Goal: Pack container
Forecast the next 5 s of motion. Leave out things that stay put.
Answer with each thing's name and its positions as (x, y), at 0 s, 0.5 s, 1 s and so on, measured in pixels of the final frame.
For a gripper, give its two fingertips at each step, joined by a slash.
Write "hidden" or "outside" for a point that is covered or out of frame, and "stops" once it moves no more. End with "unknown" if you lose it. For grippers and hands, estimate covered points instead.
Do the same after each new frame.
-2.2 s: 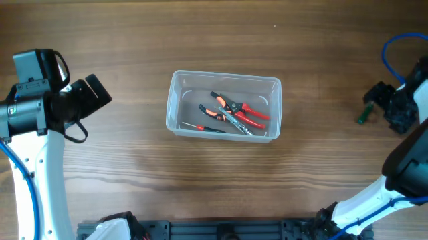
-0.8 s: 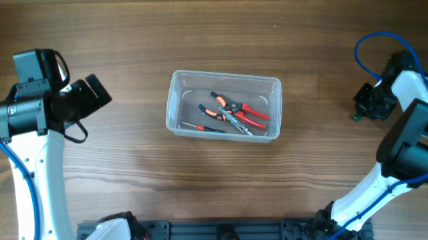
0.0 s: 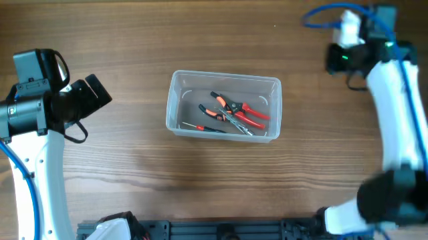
robot's left gripper: (68, 114)/(102, 92) (68, 114)/(102, 93) (69, 114)/(102, 93) (69, 114)/(103, 93) (101, 63)/(139, 54) (125, 58)/(164, 59) (98, 110)/(139, 105) (67, 144)/(110, 129) stops
robot's right gripper: (329, 58)/(333, 58) (211, 103)/(212, 99) (222, 101)/(223, 97) (222, 103)/(229, 90) (318, 5)/outside (339, 27)/(381, 20) (308, 112)/(347, 105) (302, 124)/(338, 117) (310, 126)/(351, 119) (309, 157)/(350, 151) (310, 129)/(354, 121)

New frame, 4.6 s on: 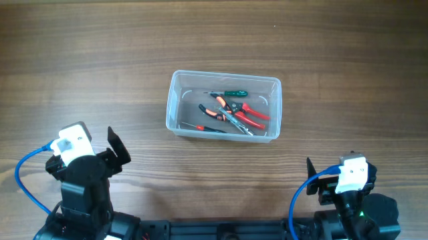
robot's left gripper: (67, 144)/(110, 129) (67, 144)/(110, 129) (68, 144)/(110, 129) (68, 144)/(110, 129) (78, 161)/(118, 149) (103, 129)/(141, 128) (118, 128)/(153, 132) (121, 127)/(157, 133) stops
robot's right gripper: (309, 159)/(349, 152) (303, 123)/(346, 114) (300, 124)/(338, 119) stops

